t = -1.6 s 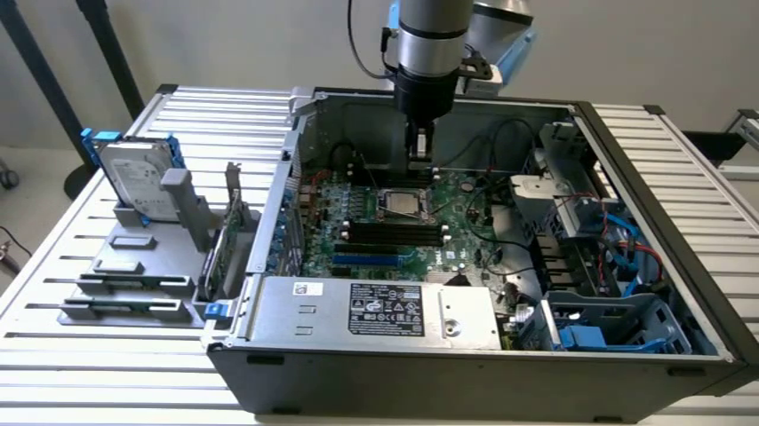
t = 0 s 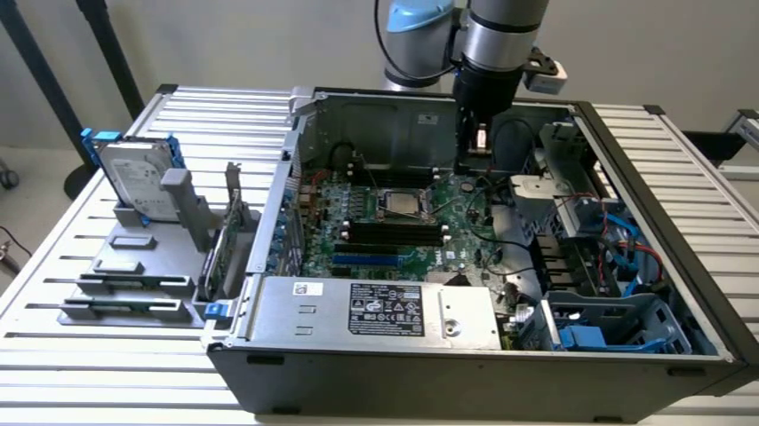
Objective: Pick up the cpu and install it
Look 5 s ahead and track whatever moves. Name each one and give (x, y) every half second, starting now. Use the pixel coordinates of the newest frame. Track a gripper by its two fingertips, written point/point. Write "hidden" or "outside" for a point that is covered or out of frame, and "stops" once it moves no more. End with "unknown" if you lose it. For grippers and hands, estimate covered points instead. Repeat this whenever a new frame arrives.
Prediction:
metal CPU socket locking lever: (448, 204) (448, 204) (448, 204) (448, 204) (448, 204) (447, 203) (440, 200) (427, 194) (425, 194) (420, 197) (411, 205)
gripper: (459, 173)/(459, 173) (472, 176)/(472, 175) (473, 181)/(473, 180) (472, 185)/(472, 185) (469, 187)/(469, 187) (465, 187)/(465, 187) (462, 185)/(462, 185) (458, 184)/(458, 184) (453, 183)/(453, 183) (443, 183)/(443, 183) (429, 182)/(429, 182)

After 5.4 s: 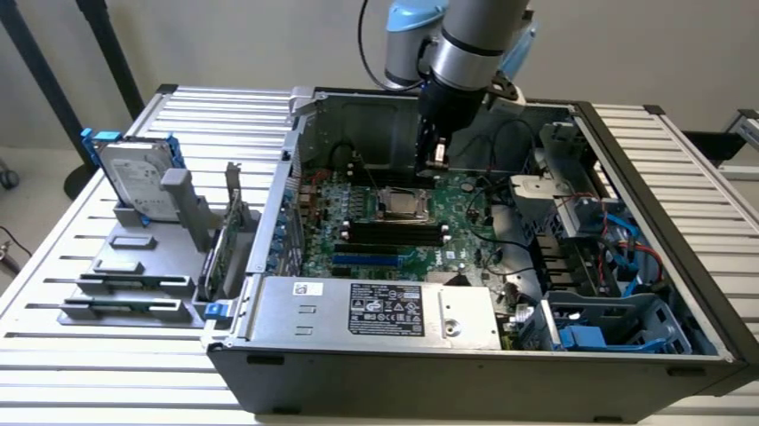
gripper: (417, 183)/(417, 182) (403, 184)/(403, 183) (393, 186)/(393, 186) (386, 189)/(386, 188) (383, 190)/(383, 190) (380, 190)/(380, 190) (382, 191)/(382, 191) (382, 194)/(382, 193) (381, 196)/(381, 196) stops

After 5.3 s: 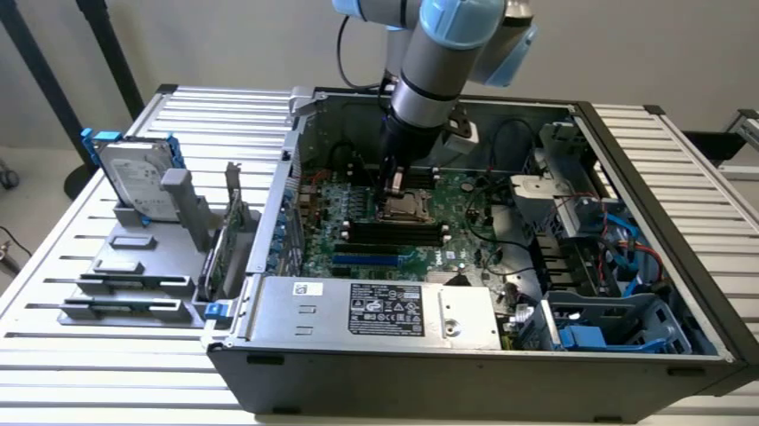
gripper: (380, 201)/(380, 201) (379, 201)/(379, 201) (378, 198)/(378, 197) (375, 196)/(375, 196) (371, 194)/(371, 194) (370, 194)/(370, 193) (370, 194)/(370, 193) (370, 194)/(370, 193) (367, 193)/(367, 193) (360, 191)/(360, 190) (357, 185)/(357, 185)

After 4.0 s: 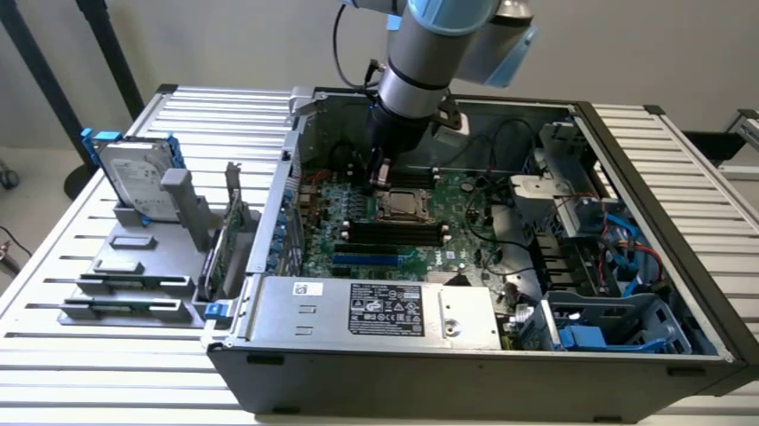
gripper: (367, 193)/(367, 193) (360, 191)/(360, 190) (357, 185)/(357, 185) (357, 181)/(357, 180) (358, 179)/(358, 179) (357, 178)/(357, 178) (357, 174)/(357, 174) (356, 172)/(357, 172) stops

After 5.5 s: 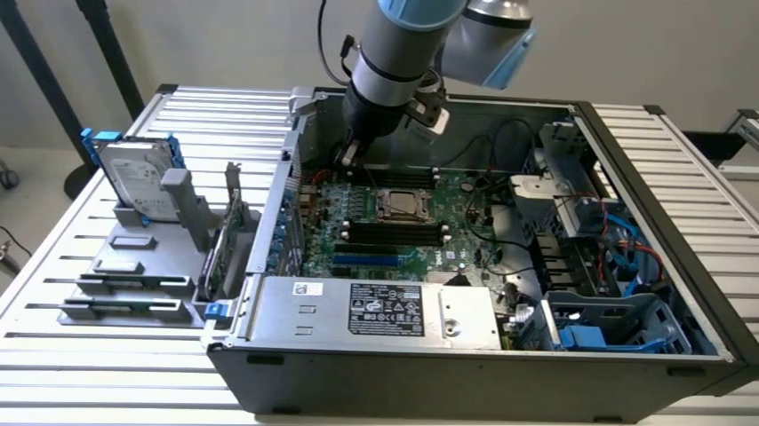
metal CPU socket locking lever: (369, 172) (369, 172) (369, 172) (369, 172) (370, 172) (372, 171) (375, 169) (376, 169) (377, 168) (378, 168) (388, 172)
gripper: (350, 167)/(351, 167) (347, 165)/(347, 165) (348, 163)/(348, 163) (351, 162)/(351, 162) (353, 160)/(353, 160) (355, 158)/(355, 158) (357, 156)/(357, 156) (360, 155)/(360, 155) (364, 155)/(364, 155) (369, 155)/(369, 155) (376, 156)/(376, 156)

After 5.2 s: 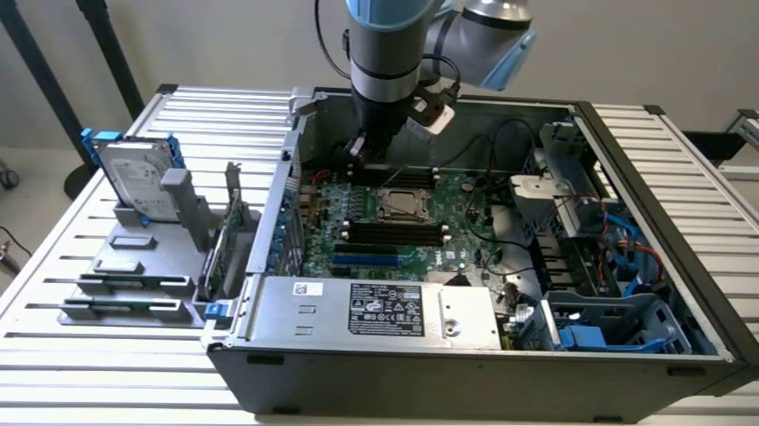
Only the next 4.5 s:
gripper: (379, 156)/(379, 156) (384, 159)/(384, 159) (384, 161)/(384, 161) (384, 162)/(384, 161) (384, 162)/(384, 162) (384, 162)/(384, 162) (384, 162)/(384, 162) (384, 165)/(384, 164) (384, 169)/(384, 169) (383, 173)/(383, 173)

